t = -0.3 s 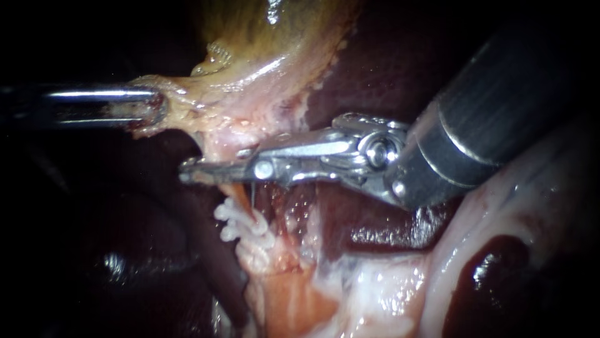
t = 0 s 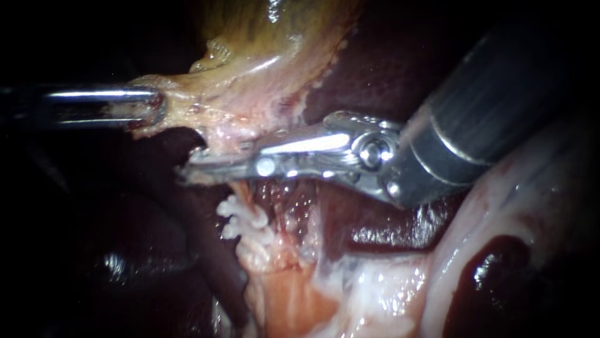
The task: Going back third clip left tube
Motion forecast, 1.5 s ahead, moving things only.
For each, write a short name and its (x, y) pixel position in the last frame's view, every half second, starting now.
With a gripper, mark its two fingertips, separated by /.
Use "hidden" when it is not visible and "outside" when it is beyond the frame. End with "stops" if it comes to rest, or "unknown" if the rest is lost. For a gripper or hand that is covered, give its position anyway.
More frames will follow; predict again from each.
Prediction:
right gripper: (192, 155)/(179, 175) (203, 145)/(197, 188) (287, 159)/(287, 215) (345, 165)/(348, 223)

